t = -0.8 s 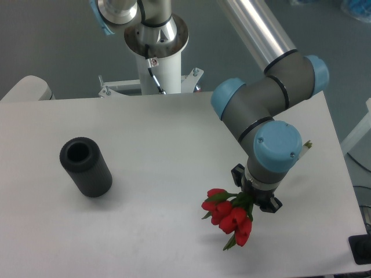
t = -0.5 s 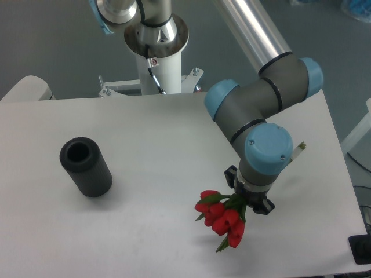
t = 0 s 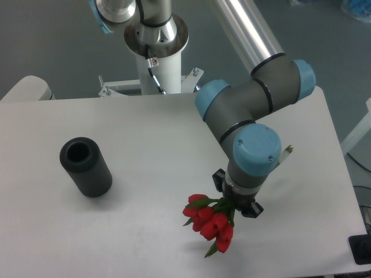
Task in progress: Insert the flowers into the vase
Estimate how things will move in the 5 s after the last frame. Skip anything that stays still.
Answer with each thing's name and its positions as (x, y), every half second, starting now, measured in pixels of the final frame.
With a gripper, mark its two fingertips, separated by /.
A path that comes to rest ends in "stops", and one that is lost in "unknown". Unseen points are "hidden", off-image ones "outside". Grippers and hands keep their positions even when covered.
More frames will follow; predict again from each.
red tulip bouquet: (219, 215) (187, 227) (152, 230) (114, 205) (83, 156) (71, 124) (63, 97) (61, 92) (62, 94) (66, 103) (68, 111)
gripper: (232, 204)/(231, 203) (209, 217)/(209, 216) (165, 229)/(165, 229) (118, 213)/(118, 213) (80, 168)/(80, 168) (67, 148)/(67, 148) (57, 125)/(57, 125) (49, 113)/(49, 112) (53, 119)/(52, 118) (58, 126)/(58, 124) (63, 135)/(63, 134)

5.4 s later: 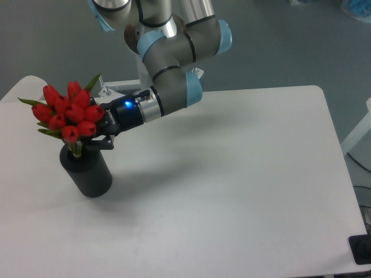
red tulip bouquet: (69, 115) (68, 119) (65, 122) (62, 126) (59, 132) (57, 136) (57, 140) (59, 143) stops
gripper: (63, 139)/(62, 138) (61, 142)/(60, 140) (62, 146)/(60, 140) (68, 155)/(59, 131) (69, 157)/(60, 131) (72, 158)/(63, 132) (86, 160)/(75, 134) (108, 162)/(93, 135) (155, 164)/(132, 137) (204, 175)/(176, 149) (253, 187)/(225, 165)

